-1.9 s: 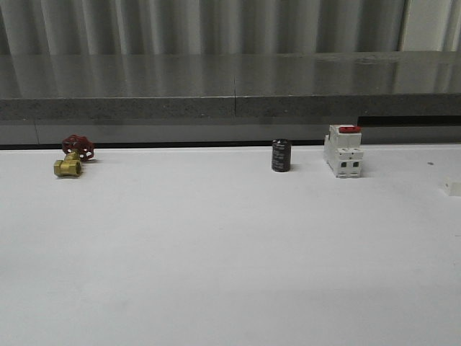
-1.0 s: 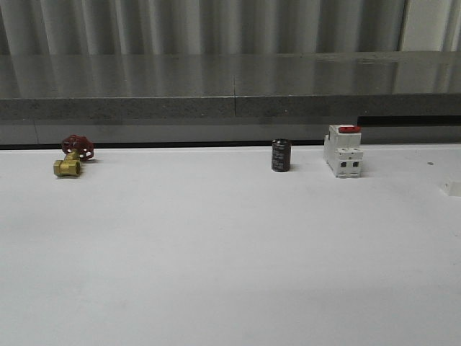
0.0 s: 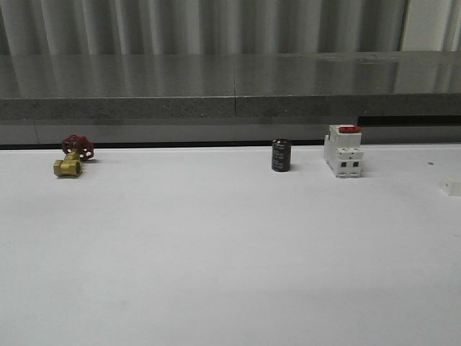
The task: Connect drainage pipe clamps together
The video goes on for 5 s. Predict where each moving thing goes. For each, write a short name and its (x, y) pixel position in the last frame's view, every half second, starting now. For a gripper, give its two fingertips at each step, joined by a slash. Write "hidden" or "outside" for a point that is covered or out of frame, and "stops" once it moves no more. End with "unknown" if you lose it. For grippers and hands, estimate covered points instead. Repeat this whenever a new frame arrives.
white half-ring pipe clamp: hidden hidden hidden hidden hidden hidden hidden hidden (37, 151) (87, 177) (137, 204)
robot's left gripper: outside outside outside outside outside outside outside outside outside/(11, 155) (95, 198)/(108, 198) (120, 209)/(132, 209)

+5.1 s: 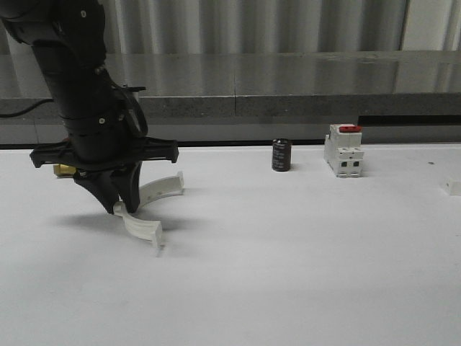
robot's left gripper: (120, 209)/(132, 209) (114, 213)/(134, 213) (121, 177)/(159, 176) (5, 71)/(51, 68) outside outside outside stops

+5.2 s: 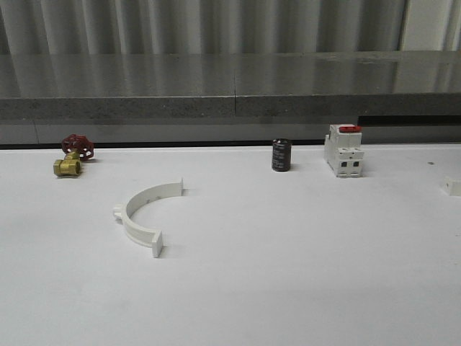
white half-ring pipe clamp: (453, 187) (453, 187) (453, 187) (453, 186) (397, 173) (332, 165) (247, 178) (219, 199) (205, 200) (204, 213) (199, 215)
robot's right gripper: outside outside outside outside outside (343, 162)/(359, 162) (258, 182)/(274, 181) (236, 196)/(252, 196) (223, 199)/(239, 199) (225, 212)/(240, 213) (219, 216)/(234, 218)

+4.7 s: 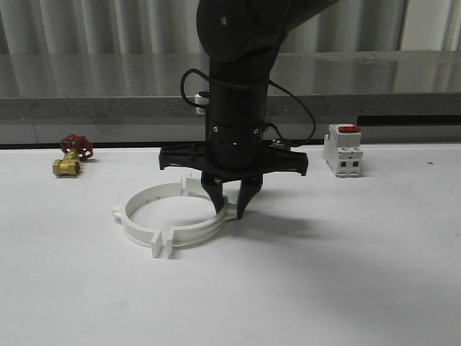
robot's right gripper: (222, 213)/(238, 214) (219, 216)/(234, 218) (212, 216)/(238, 219) (204, 209)/(242, 212) (244, 106)/(282, 106) (453, 66)/outside outside outside outside outside outside

